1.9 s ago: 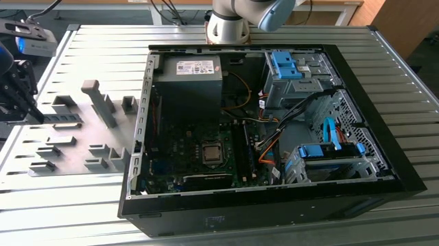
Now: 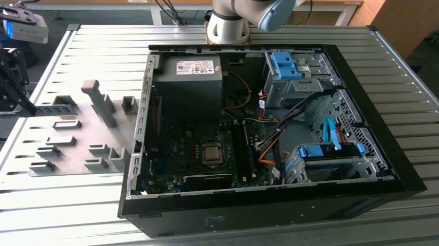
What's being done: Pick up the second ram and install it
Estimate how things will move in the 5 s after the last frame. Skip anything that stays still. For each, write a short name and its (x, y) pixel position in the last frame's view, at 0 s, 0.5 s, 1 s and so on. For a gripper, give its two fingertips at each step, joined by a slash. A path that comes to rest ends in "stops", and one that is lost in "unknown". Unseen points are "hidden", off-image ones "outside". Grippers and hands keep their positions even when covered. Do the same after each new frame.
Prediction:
RAM stick: (36, 111) (34, 110) (32, 108) (30, 107) (28, 106) (26, 103) (23, 100) (20, 97) (16, 94) (14, 92) (13, 90)
gripper: (33, 114)/(32, 117) (32, 113)/(31, 116) (32, 113)/(31, 116) (32, 113)/(31, 116) (28, 110)/(27, 112) (25, 106)/(24, 108) (22, 104)/(21, 106) (19, 101)/(18, 103) (17, 98)/(16, 101) stops

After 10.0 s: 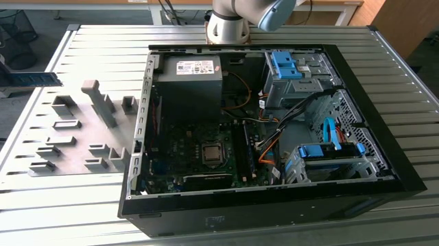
RAM stick: (10, 80) (11, 80) (12, 79) (15, 79) (18, 79) (19, 79) (20, 79) (23, 79) (24, 79) stops
gripper: (12, 86)/(11, 88) (12, 86)/(11, 88) (14, 86)/(13, 88) (16, 86)/(15, 88) (19, 86)/(18, 88) (21, 86)/(19, 88) (22, 86)/(21, 88) (24, 86)/(23, 88) (26, 86)/(25, 88) stops

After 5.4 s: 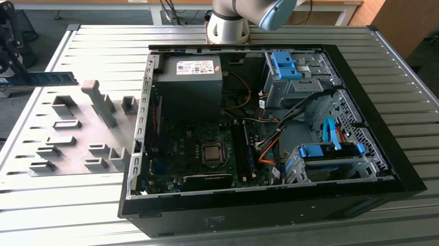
RAM stick: (27, 79) (28, 79) (30, 79) (31, 79) (33, 79) (35, 79) (37, 79) (38, 79) (40, 79) stops
gripper: (29, 85)/(28, 88) (30, 85)/(29, 88) (31, 85)/(30, 88) (32, 85)/(31, 88) (34, 85)/(33, 88) (35, 85)/(34, 88) (38, 85)/(36, 88) (39, 85)/(38, 88) (41, 85)/(40, 87) stops

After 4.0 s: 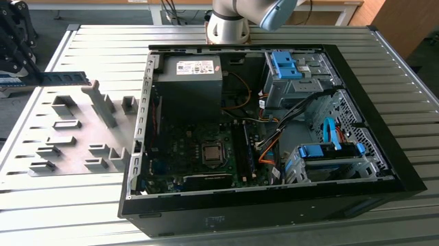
RAM stick: (40, 79) (41, 79) (43, 79) (44, 79) (45, 79) (47, 79) (49, 79) (50, 79) (52, 79) (55, 79) (57, 79)
gripper: (41, 85)/(40, 87) (43, 85)/(42, 87) (44, 85)/(43, 87) (46, 85)/(45, 87) (47, 85)/(46, 87) (49, 85)/(48, 87) (50, 85)/(49, 87) (52, 85)/(51, 87) (54, 85)/(53, 87) (56, 85)/(55, 87) (58, 85)/(57, 87)

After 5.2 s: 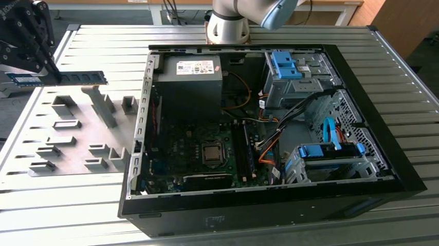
RAM stick: (58, 79) (59, 79) (60, 79) (61, 79) (63, 78) (64, 78) (66, 78) (67, 78) (69, 78) (71, 78) (74, 78)
gripper: (59, 85)/(58, 87) (60, 85)/(59, 87) (61, 85)/(60, 87) (63, 85)/(62, 87) (64, 85)/(63, 87) (66, 85)/(65, 87) (67, 85)/(66, 87) (68, 85)/(67, 87) (69, 85)/(68, 87) (72, 85)/(71, 87) (74, 85)/(73, 87)

